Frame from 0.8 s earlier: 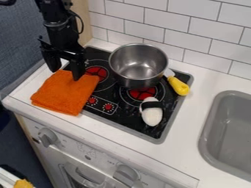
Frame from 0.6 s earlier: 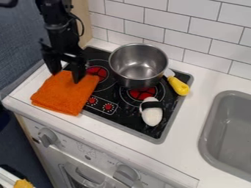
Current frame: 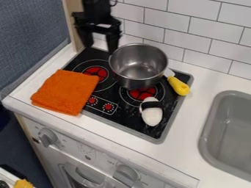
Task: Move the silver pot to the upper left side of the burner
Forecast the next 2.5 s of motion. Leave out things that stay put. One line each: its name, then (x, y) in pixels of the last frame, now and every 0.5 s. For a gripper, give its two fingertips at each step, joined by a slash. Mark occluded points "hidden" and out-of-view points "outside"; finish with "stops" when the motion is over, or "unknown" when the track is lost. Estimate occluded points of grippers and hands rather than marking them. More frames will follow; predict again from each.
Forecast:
silver pot: (138, 66) (138, 66) (138, 67) (136, 69) (109, 38) (97, 42)
black robot gripper: (89, 47)/(112, 53) (98, 58)/(119, 68) (107, 65)/(116, 70) (110, 66)/(113, 68) (83, 37)/(87, 40) (72, 42)/(76, 44)

